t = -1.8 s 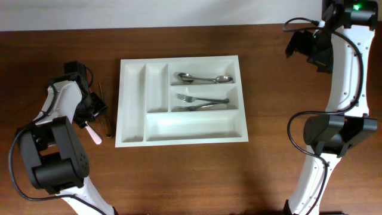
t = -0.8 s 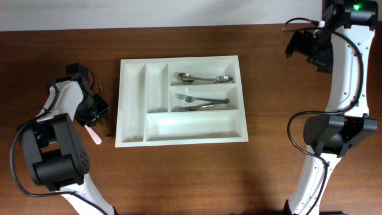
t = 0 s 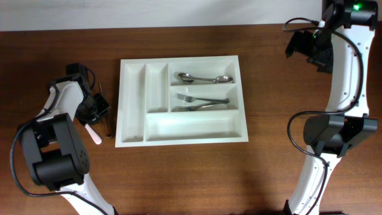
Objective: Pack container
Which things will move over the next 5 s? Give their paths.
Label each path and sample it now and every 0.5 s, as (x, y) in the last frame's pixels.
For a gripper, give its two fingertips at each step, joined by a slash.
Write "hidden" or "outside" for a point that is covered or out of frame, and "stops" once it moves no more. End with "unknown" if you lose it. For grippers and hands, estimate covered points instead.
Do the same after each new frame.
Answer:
metal tongs: (103, 111) (103, 111) (104, 111) (103, 109) (93, 97) (124, 80) (187, 104) (203, 123) (201, 126) stops
left gripper: (97, 119)/(109, 111) (97, 119)/(110, 111) (99, 119)/(110, 112) (101, 117)/(109, 113) (91, 103)/(98, 99) (119, 83)/(126, 83) (176, 106)/(178, 103) (190, 126)/(190, 119) (188, 126)/(188, 119) (181, 115)/(183, 106) (152, 86)/(158, 74)

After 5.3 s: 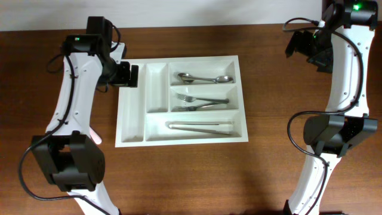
pink plastic knife: (87, 125) (87, 125) (87, 125) (88, 125) (88, 125) (89, 124) (88, 122) (82, 107) (112, 100) (141, 93) (155, 91)
left gripper: (130, 85)/(131, 70) (95, 117)/(108, 107) (94, 132)/(107, 122) (91, 135)/(103, 125) (92, 134)/(101, 127) (93, 132)/(98, 127) (92, 130)/(96, 125) (84, 114)/(89, 110) (112, 107)/(117, 105) (139, 100)/(145, 99) (152, 95)/(160, 94)

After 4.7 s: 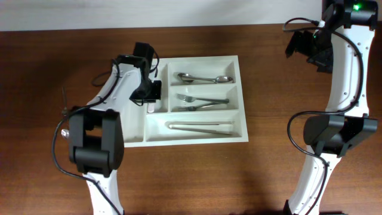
left gripper: (150, 97)/(156, 97) (154, 93)/(163, 92) (142, 78)/(153, 75) (96, 79)/(107, 72) (69, 90)/(82, 82) (67, 98)/(80, 91) (67, 105)/(81, 98) (67, 107)/(82, 99) (63, 109)/(76, 101) (63, 112)/(74, 105) (65, 113)/(74, 108)

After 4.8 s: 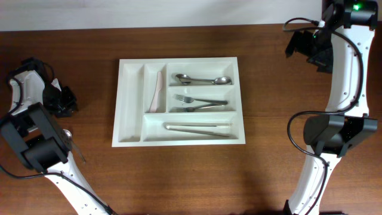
left gripper: (64, 113)/(75, 108) (65, 113)/(74, 108) (66, 113)/(74, 109) (73, 115)/(81, 110) (81, 114)/(88, 108) (89, 106)/(92, 96) (99, 100)/(99, 87) (112, 100)/(111, 85) stops

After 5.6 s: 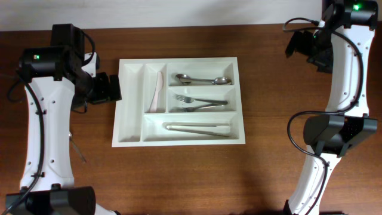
left gripper: (112, 100)/(111, 85) (112, 98)/(111, 84) (112, 97)/(111, 83) (115, 96)/(114, 81) (117, 95)/(115, 80) (118, 95)/(115, 79) (119, 98)/(117, 82) (120, 102)/(118, 87) (119, 100)/(117, 85) stops

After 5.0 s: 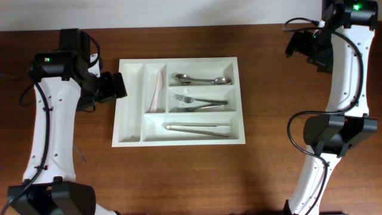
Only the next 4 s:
left gripper: (119, 97)/(116, 82) (117, 94)/(114, 79) (94, 101)/(100, 89) (79, 116)/(90, 106) (75, 123)/(87, 112) (72, 128)/(85, 116) (70, 130)/(85, 118) (71, 130)/(87, 118) (73, 131)/(84, 123)

